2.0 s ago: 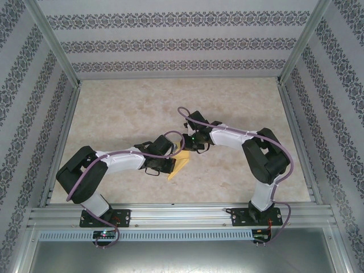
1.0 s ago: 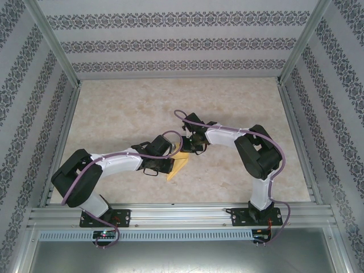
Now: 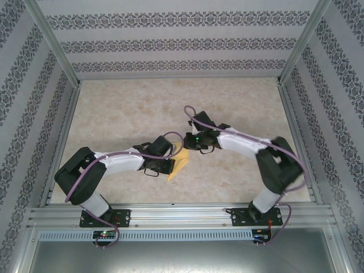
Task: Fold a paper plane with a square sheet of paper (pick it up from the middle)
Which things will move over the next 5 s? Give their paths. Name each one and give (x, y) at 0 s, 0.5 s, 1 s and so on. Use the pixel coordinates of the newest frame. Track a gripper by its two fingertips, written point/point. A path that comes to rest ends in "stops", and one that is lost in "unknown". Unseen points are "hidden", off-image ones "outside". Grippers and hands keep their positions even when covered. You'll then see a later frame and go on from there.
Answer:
yellow folded paper: (178, 158) (182, 153) (183, 152) stops
robot's left gripper: (171, 169)/(171, 169) (176, 165)/(176, 165) (177, 164)/(177, 164) stops
robot's right gripper: (185, 145)/(187, 146) (185, 165)/(185, 165) (184, 164)/(184, 164) (186, 144)/(186, 144) (186, 147)/(186, 147) (186, 148)/(186, 148) (186, 163)/(186, 163) (176, 170)/(176, 170) (175, 171)/(175, 171) (179, 165)/(179, 166) (180, 164)/(180, 164)

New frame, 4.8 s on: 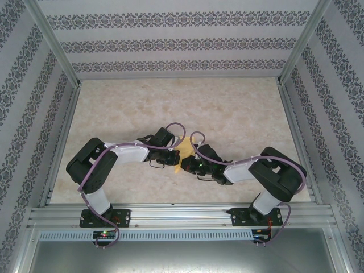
robot's right gripper: (181, 164)/(181, 164) (181, 165)/(181, 165) (184, 159)/(184, 159) (185, 158)/(185, 158) (190, 151)/(191, 151) (185, 152)/(185, 152) (186, 155)/(186, 155) (190, 153)/(190, 153) (192, 146)/(192, 146) stops

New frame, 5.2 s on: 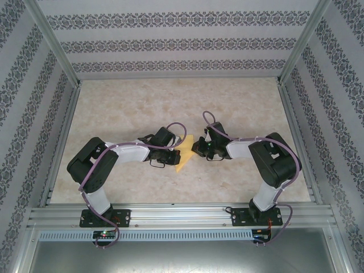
robot's right gripper: (193, 150)/(193, 150) (189, 147)/(189, 147) (182, 164)/(182, 164) (185, 158)/(185, 158) (184, 144)/(185, 144) (187, 149)/(187, 149) (186, 149)/(187, 149) stops

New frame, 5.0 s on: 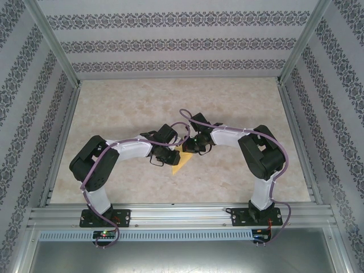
robot's right gripper: (184, 151)/(185, 151) (192, 148)/(192, 148) (176, 171)/(176, 171) (173, 171)/(173, 171) (174, 171)/(174, 171) (174, 170)/(175, 170) (174, 172)/(174, 172) (186, 161)/(186, 161) (184, 161)/(184, 161) (186, 162)/(187, 162) (187, 154)/(187, 154)

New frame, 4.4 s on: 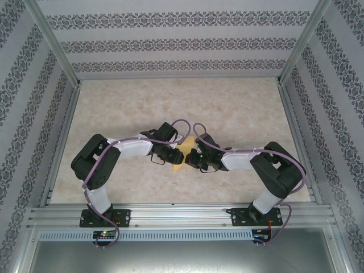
robot's left gripper: (176, 160)/(181, 161) (176, 159)/(180, 161) (176, 159)/(180, 161) (176, 159)/(180, 161) (175, 159)/(180, 161) (174, 158)/(180, 160) (164, 153)/(173, 155) (175, 160)/(178, 161) (175, 155)/(177, 156) (174, 156)/(176, 156) (173, 158)/(176, 158)
robot's right gripper: (186, 162)/(187, 162) (187, 153)/(187, 154) (188, 156)/(188, 156) (188, 152)/(189, 152) (190, 148)/(191, 149) (191, 151)/(191, 151) (195, 151)/(198, 152) (190, 156)/(195, 158) (187, 155)/(192, 157) (183, 152)/(188, 155) (180, 151)/(184, 153)

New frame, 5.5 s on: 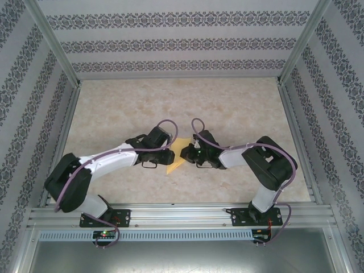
yellow folded paper: (178, 152) (172, 159) (174, 159) (175, 158) (176, 157) (176, 157) (176, 156) (177, 155) (177, 156) stops
robot's left gripper: (166, 157)/(172, 159) (159, 165)/(162, 165) (163, 168)/(164, 168) (168, 166)/(169, 167) (167, 165)/(171, 166) (164, 164)/(170, 166) (168, 171)/(175, 174) (166, 170)/(173, 174) (167, 170)/(171, 171) (170, 171)/(171, 172) (173, 173)/(173, 173)
robot's right gripper: (180, 155)/(181, 155) (174, 160)/(177, 162) (173, 162)/(178, 164) (175, 163)/(180, 165) (178, 161)/(180, 162) (177, 163)/(180, 164) (178, 162)/(179, 162) (176, 160)/(177, 161) (175, 159)/(178, 161) (183, 153)/(191, 157) (190, 154)/(194, 155)

